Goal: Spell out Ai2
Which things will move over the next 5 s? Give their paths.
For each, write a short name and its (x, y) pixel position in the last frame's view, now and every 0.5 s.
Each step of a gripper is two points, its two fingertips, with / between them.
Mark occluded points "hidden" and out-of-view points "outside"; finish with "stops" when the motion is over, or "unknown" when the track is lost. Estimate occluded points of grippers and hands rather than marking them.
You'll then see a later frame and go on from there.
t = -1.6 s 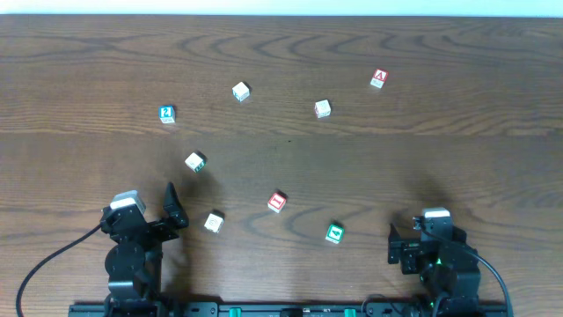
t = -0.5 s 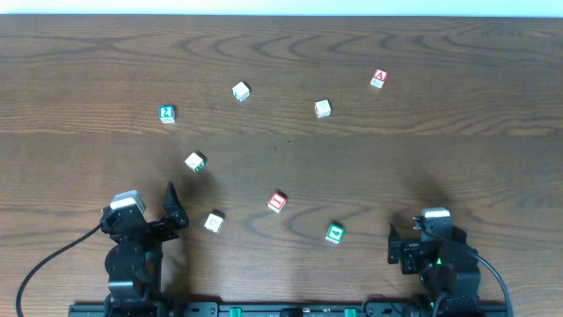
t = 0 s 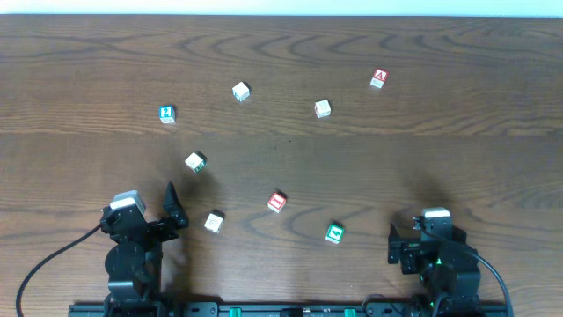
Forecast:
robot's right gripper: (392, 226)/(438, 223) (373, 200)/(417, 186) (401, 184)/(436, 166) (374, 145)/(402, 140) (289, 136)/(319, 127) (272, 197)/(299, 166) (269, 207)/(291, 176) (271, 214)/(286, 189) (271, 214)/(285, 192) (272, 216)/(284, 197) (272, 210)/(279, 199)

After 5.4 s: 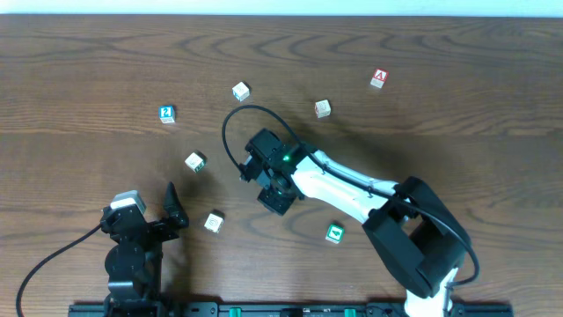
robot's right gripper: (272, 205)/(278, 196) (292, 132)/(301, 127) (284, 136)/(294, 134) (284, 141)/(294, 140) (283, 137)/(296, 137) (283, 135)/(305, 134) (346, 31)/(373, 37) (358, 70)/(384, 78) (362, 67)/(388, 77) (366, 68)/(389, 79) (369, 76)/(389, 85)

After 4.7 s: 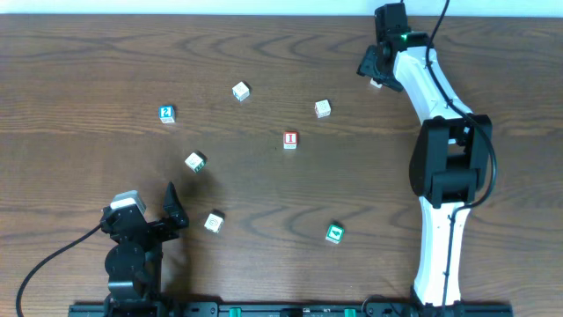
robot's right gripper: (369, 70)/(392, 80) (371, 76)/(385, 82) (374, 78)/(383, 82) (371, 62)/(380, 65) (318, 76)/(329, 76) (309, 130)/(319, 129) (300, 130)/(309, 129) (273, 138)/(282, 137) (266, 141)/(276, 140) stops

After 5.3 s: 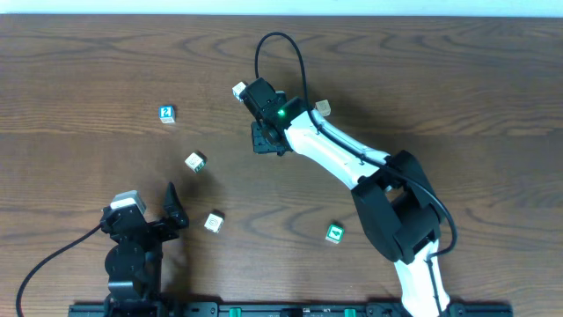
robot's left gripper: (127, 194)/(170, 184) (127, 194)/(170, 184) (127, 194)/(170, 184) (127, 194)/(170, 184) (142, 184)/(183, 179) (117, 152)/(165, 142) (133, 84)/(176, 85) (144, 97)/(182, 97) (150, 112)/(188, 110) (155, 113)/(183, 111) (154, 114)/(179, 113)
robot's right gripper: (264, 142)/(279, 141) (256, 116)/(273, 115) (296, 88)/(326, 81) (345, 190)/(394, 173) (342, 210)/(388, 189) (333, 193)/(379, 171) (337, 191)/(384, 170) stops

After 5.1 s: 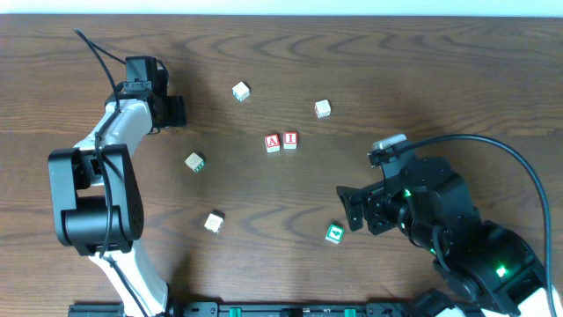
robot's left gripper: (154, 114)/(179, 113) (155, 113)/(177, 111) (157, 113)/(176, 111) (159, 115)/(175, 113) (161, 114)/(172, 113) (171, 99)/(181, 98) (304, 115)/(314, 116) (309, 136)/(319, 136) (308, 138)/(318, 138) (307, 140)/(317, 139) (303, 139)/(319, 138)
robot's right gripper: (339, 190)/(387, 171) (339, 190)/(387, 171) (339, 190)/(387, 171) (339, 190)/(387, 171) (339, 190)/(387, 171) (346, 186)/(395, 169) (408, 198)/(469, 184) (402, 206)/(461, 189) stops

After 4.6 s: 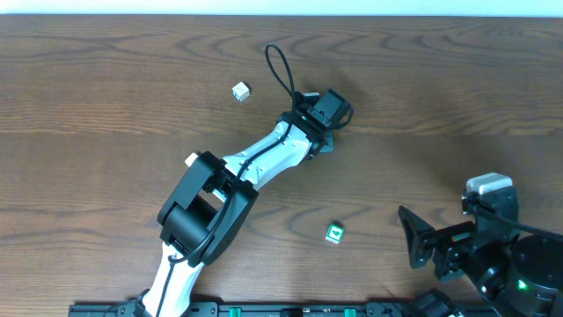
robot's left gripper: (306, 139)/(316, 139) (303, 138)/(320, 138) (303, 116)/(320, 117) (212, 66)/(213, 65) (215, 101)/(220, 99) (241, 131)/(242, 131) (263, 138)/(263, 138) (261, 142)/(261, 141) stops
robot's right gripper: (401, 209)/(459, 192) (401, 209)/(459, 192) (403, 207)/(461, 191) (390, 152)/(432, 150) (361, 122)/(376, 126) (337, 125)/(337, 125) (335, 134)/(335, 134) (334, 137)/(334, 137) (329, 141)/(329, 141) (325, 142)/(325, 142) (320, 139)/(320, 139)

